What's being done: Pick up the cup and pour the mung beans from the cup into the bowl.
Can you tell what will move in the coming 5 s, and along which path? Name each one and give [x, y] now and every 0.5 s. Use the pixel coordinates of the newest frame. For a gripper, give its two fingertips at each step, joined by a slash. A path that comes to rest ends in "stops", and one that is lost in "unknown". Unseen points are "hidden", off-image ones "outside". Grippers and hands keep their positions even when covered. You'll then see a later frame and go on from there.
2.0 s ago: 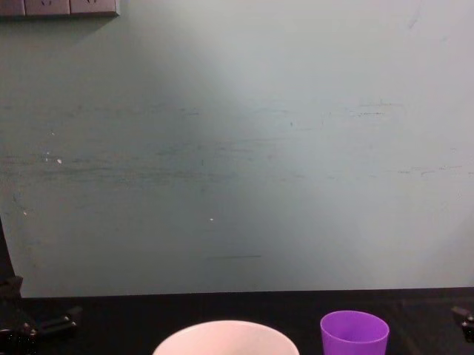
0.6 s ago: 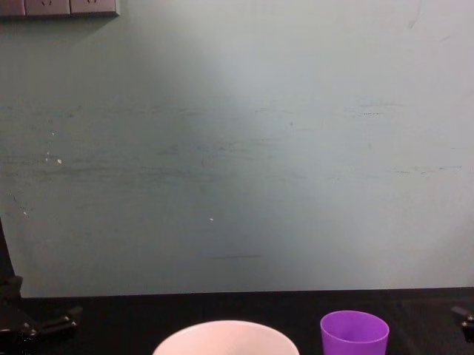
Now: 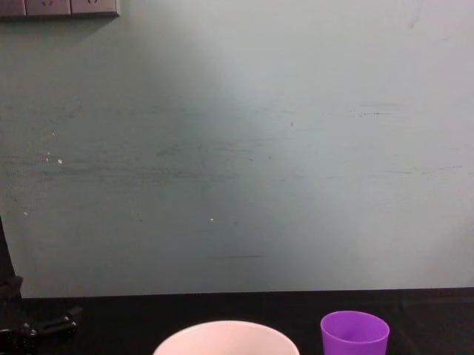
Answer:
purple plastic cup: [354, 351] [354, 351] [354, 351] [354, 351] [354, 351] [353, 351] [353, 351] [355, 346] [370, 313] [398, 227] [416, 165]
robot's right gripper: outside outside outside/[434, 344] outside/[399, 345] outside/[369, 332] [316, 354]/[364, 324] [318, 352]/[362, 325] [321, 349]/[357, 327] [339, 312]/[374, 292] [371, 200]/[408, 188] [384, 144]/[422, 134]

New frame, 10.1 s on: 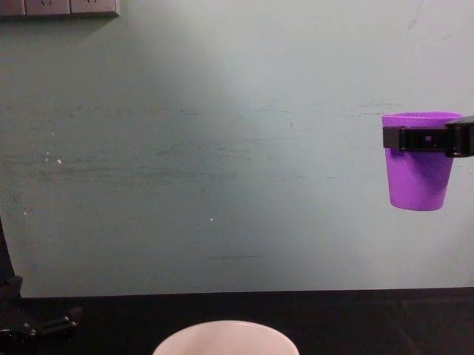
purple plastic cup: [420, 160] [420, 160] [420, 160] [420, 160] [420, 160] [420, 160] [420, 160] [420, 160] [420, 160] [410, 153] [370, 163]
robot's right gripper: [388, 140]/[425, 130] [388, 140]/[425, 130] [388, 140]/[425, 130] [388, 140]/[425, 130] [388, 140]/[425, 130] [388, 140]/[425, 130] [388, 140]/[425, 130] [388, 140]/[425, 130] [388, 140]/[425, 130] [384, 135]/[421, 125] [338, 143]/[373, 132]

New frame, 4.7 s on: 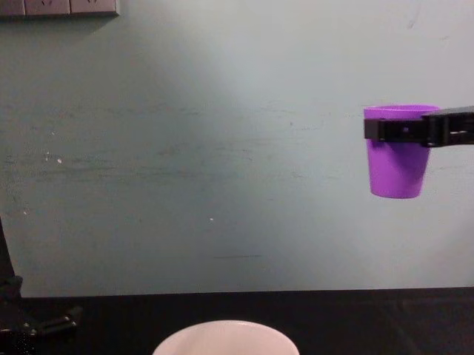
purple plastic cup: [399, 149] [351, 173] [325, 203] [308, 233] [296, 254] [289, 266] [285, 274] [281, 277] [277, 271] [281, 252] [285, 233]
mung beans: hidden hidden hidden hidden hidden hidden [292, 286] [276, 301] [264, 309] hidden hidden
robot's right gripper: [369, 131]/[405, 122] [319, 161]/[354, 144] [294, 206]/[322, 172] [287, 254]/[303, 206] [283, 283]/[287, 228] [279, 293]/[273, 236] [282, 300]/[269, 244] [278, 304]/[259, 252] [274, 297]/[250, 248] [279, 284]/[250, 244] [280, 274]/[253, 232]

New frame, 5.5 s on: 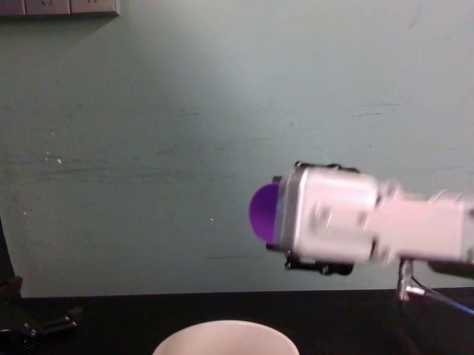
purple plastic cup: [289, 214] [336, 226] [368, 259] [379, 282] [381, 284] [379, 292] [374, 309] [373, 324] [376, 338] [378, 349] [379, 350]
robot's right gripper: [276, 241]/[281, 183] [312, 233]/[336, 185] [341, 263]/[370, 226] [350, 282]/[379, 249] [351, 281]/[381, 249] [351, 281]/[381, 249] [346, 309]/[375, 276] [344, 324]/[373, 298] [349, 342]/[378, 317] [350, 347]/[379, 322] [346, 353]/[385, 317]

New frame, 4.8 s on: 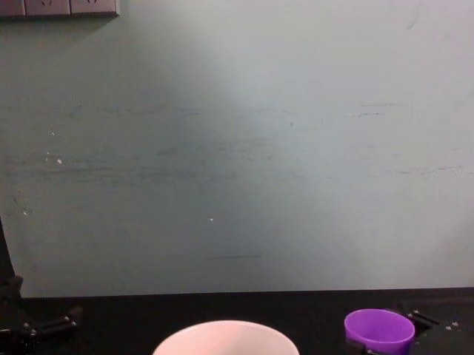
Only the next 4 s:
robot's right gripper: [348, 349]/[382, 319] [346, 349]/[386, 314] [360, 285]/[403, 255] [431, 217]/outside outside stops

